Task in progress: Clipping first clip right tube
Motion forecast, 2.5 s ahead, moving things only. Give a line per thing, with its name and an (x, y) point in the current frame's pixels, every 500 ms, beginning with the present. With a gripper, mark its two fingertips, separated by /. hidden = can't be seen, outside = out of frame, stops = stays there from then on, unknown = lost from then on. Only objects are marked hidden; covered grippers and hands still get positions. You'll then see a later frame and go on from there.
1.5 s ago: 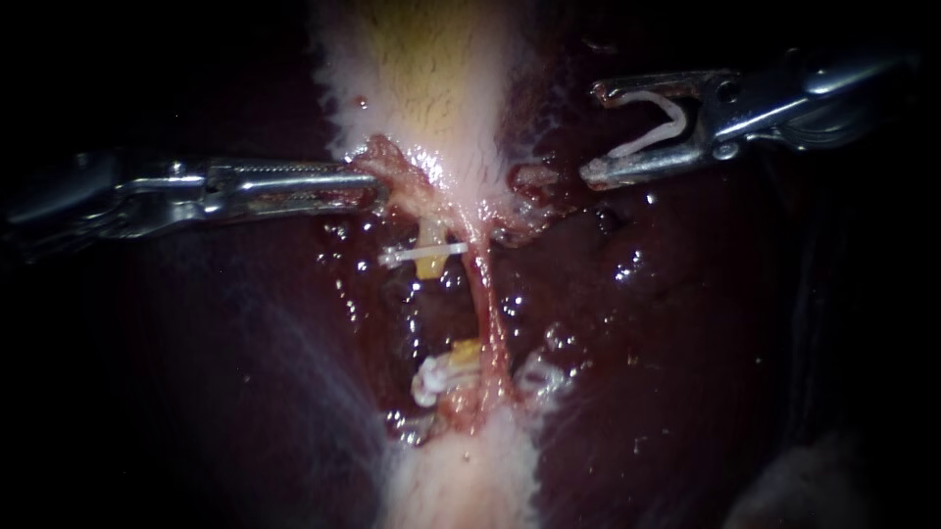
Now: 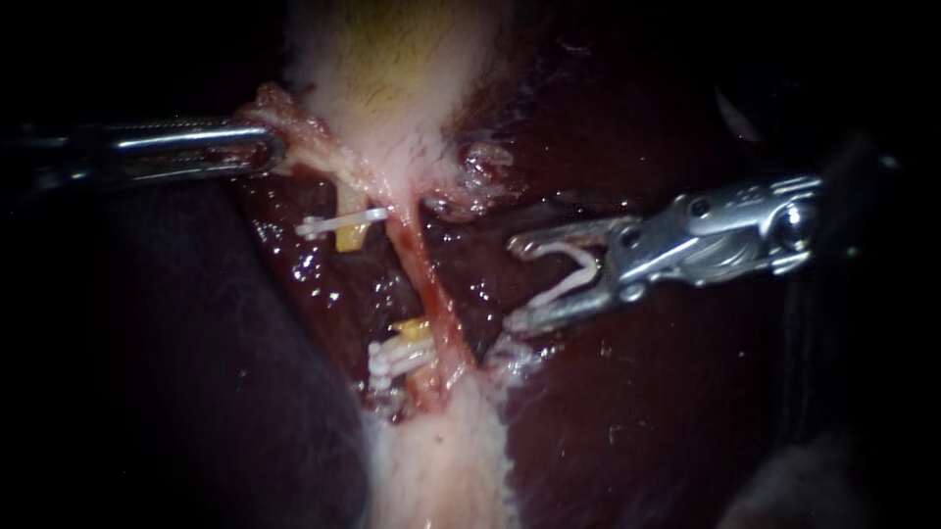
white surgical clip: (563, 275) (497, 318) (459, 356) (445, 395) (439, 400) (440, 389)
red tissue tube: (426, 288) (427, 288) (427, 292) (420, 307) stops
right gripper: (510, 244)/(504, 325) (451, 291)/(444, 368) (412, 333)/(406, 407) (388, 379)/(395, 447) (378, 398)/(386, 434) (376, 394)/(389, 414)

